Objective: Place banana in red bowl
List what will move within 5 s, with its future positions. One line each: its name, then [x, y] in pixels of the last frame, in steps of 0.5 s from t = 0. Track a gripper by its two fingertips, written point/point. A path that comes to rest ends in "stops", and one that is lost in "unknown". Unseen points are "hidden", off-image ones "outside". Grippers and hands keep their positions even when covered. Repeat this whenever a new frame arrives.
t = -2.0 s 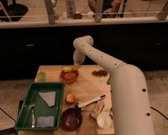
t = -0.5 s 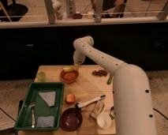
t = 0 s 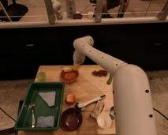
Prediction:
yellow banana: [71, 69] [71, 69] [72, 75] stops
robot's right gripper: [73, 69]/[72, 64] [74, 73]/[71, 60] stops

